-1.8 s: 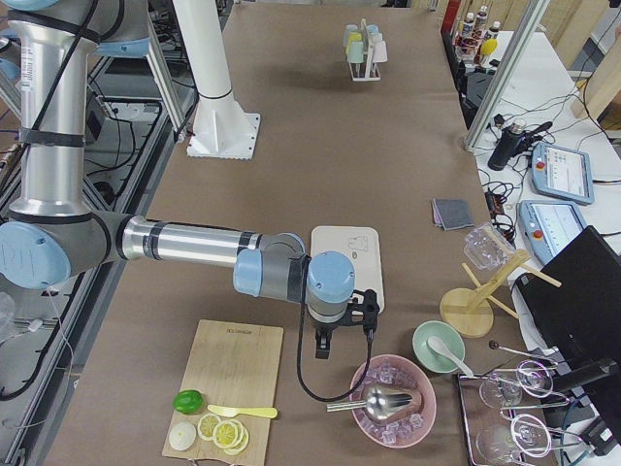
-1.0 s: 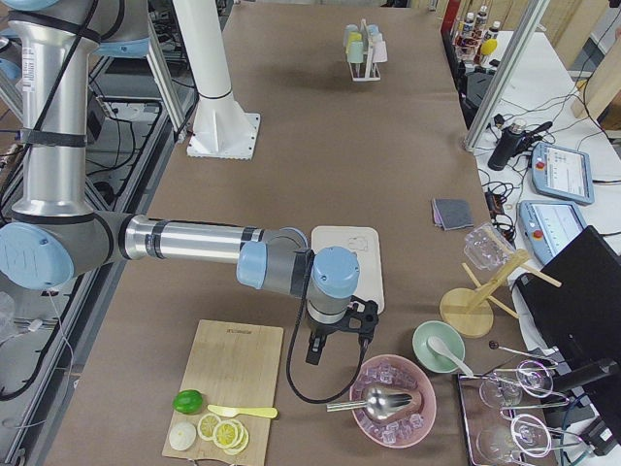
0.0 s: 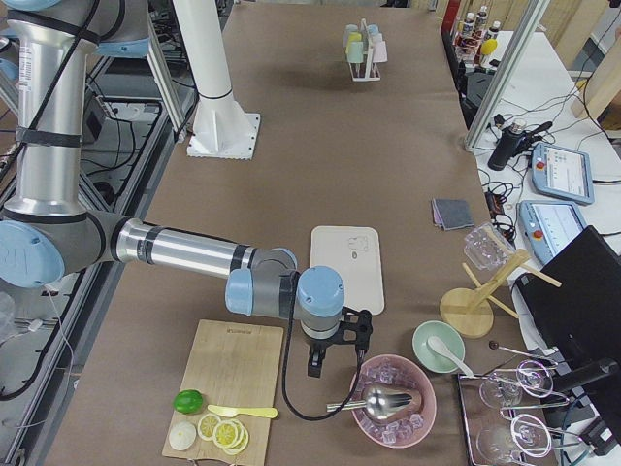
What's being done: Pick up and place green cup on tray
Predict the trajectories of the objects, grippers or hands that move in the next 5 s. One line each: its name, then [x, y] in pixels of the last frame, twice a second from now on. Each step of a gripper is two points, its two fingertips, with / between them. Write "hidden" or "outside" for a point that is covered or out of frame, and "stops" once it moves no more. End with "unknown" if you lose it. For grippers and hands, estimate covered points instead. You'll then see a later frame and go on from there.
cream rectangular tray: [345, 269] [345, 269] [345, 269] [345, 269] [345, 269] [345, 269] [345, 268] [345, 267] [345, 266] [349, 248] [353, 228]
right gripper (foreground arm): [313, 377]/[315, 369] [320, 357]/[322, 350] [332, 354]/[334, 347] [345, 353]/[346, 347] [352, 346]/[352, 339] [357, 337]/[358, 330] [360, 331]/[360, 324] [359, 330]/[359, 323] [357, 328]/[357, 322] [360, 308]/[360, 302] [364, 284]/[364, 278]

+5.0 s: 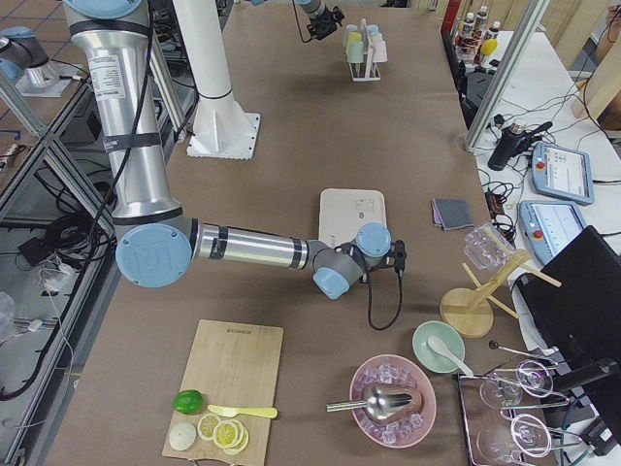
cream rectangular tray: [353, 226] [351, 179] [347, 145] [346, 135] stops
right gripper (foreground arm): [365, 282]/[365, 276] [365, 226]/[365, 221] [358, 174]/[358, 170] [356, 159]/[356, 155] [357, 156]/[357, 152] [359, 158]/[360, 154] [370, 179]/[373, 175] [380, 199]/[387, 195] [386, 223]/[395, 218] [367, 264]/[373, 259] [347, 305]/[351, 299]
left gripper (background arm): [342, 25]/[338, 14] [339, 33]/[336, 24] [343, 37]/[341, 31] [346, 42]/[344, 36] [349, 47]/[347, 41] [351, 51]/[349, 45] [353, 54]/[351, 48] [356, 57]/[354, 50] stops

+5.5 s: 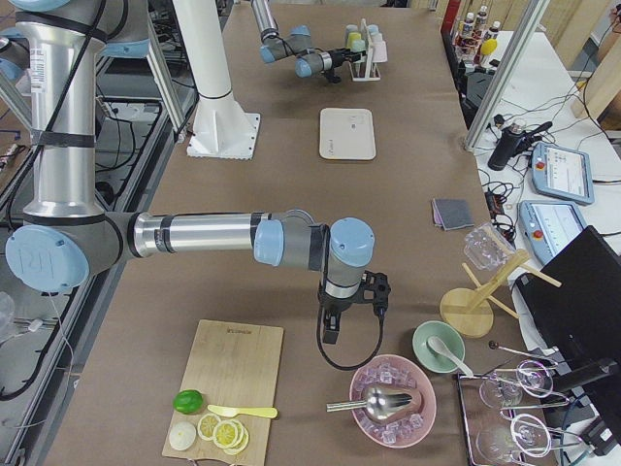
pale green cup: [357, 50] [357, 39] [358, 28] [357, 19] [354, 19] [353, 34] [353, 65] [360, 87] [360, 99] [355, 108] [351, 115]
left gripper (background arm): [361, 57]/[359, 51] [361, 46]/[359, 40] [361, 34]/[358, 29] [359, 25]/[358, 19] [350, 22]/[359, 14] [345, 37]/[360, 27] [343, 69]/[359, 56] [351, 96]/[367, 79] [351, 109]/[367, 92] [347, 117]/[363, 101] [343, 124]/[360, 108]

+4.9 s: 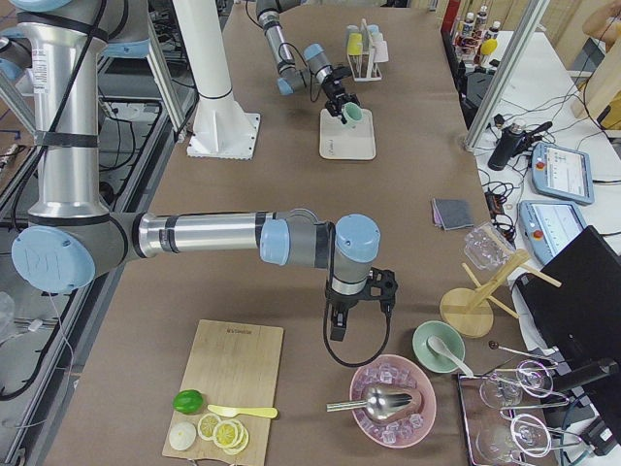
left gripper (background arm): [343, 123]/[360, 108] [343, 125]/[359, 110] [343, 125]/[359, 110] [343, 125]/[359, 110] [348, 112]/[365, 99] [353, 98]/[371, 87] [365, 77]/[383, 66] [382, 54]/[399, 40] outside outside outside

